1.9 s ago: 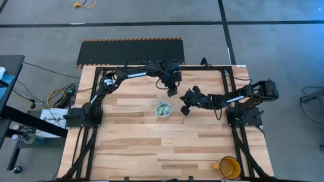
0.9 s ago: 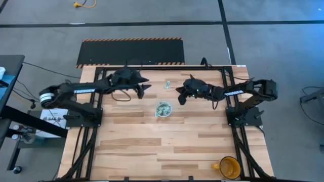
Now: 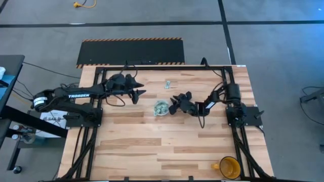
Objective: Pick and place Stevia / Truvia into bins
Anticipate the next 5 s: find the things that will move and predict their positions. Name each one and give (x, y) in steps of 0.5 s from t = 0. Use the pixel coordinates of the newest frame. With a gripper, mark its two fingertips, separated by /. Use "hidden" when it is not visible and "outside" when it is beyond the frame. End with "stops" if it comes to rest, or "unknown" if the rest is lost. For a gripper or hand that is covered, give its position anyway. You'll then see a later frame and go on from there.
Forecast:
white cup of sweetener packets: (161, 108) (160, 107) (156, 105) stops
robot's right gripper: (170, 98)/(172, 97) (168, 94)/(171, 92) (165, 89)/(168, 87) (164, 88)/(167, 87) (165, 87)/(168, 86) (166, 86)/(168, 85) (166, 86)/(168, 86) (165, 87)/(168, 86) (166, 87)/(168, 87) (167, 87)/(167, 86) (166, 85)/(166, 85)

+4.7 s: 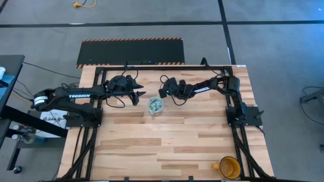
robot's right gripper: (168, 86)/(168, 86) (166, 86)/(166, 86) (162, 100)/(162, 100) (162, 105)/(162, 105) (162, 105)/(162, 105) (160, 105)/(160, 104) (160, 106)/(161, 104) (159, 104)/(159, 102) (159, 101)/(159, 99) (159, 102)/(160, 98) (167, 94)/(167, 92)

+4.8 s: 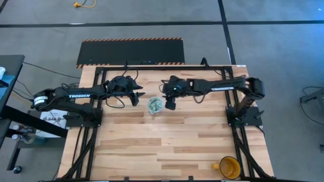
robot's left gripper: (144, 88)/(145, 93) (144, 88)/(145, 93) (143, 82)/(145, 88) (119, 75)/(120, 82) (105, 77)/(106, 84) (98, 78)/(99, 85) (104, 79)/(105, 86) (114, 83)/(114, 89) (120, 86)/(121, 91) (124, 90)/(126, 95) (124, 90)/(126, 95)
robot's right gripper: (162, 97)/(163, 92) (174, 93)/(174, 93) (186, 85)/(186, 85) (205, 82)/(205, 81) (223, 80)/(223, 80) (240, 80)/(240, 80) (229, 83)/(229, 83) (215, 89)/(215, 89) (208, 94)/(208, 94) (202, 100)/(202, 100) (202, 100)/(202, 100)

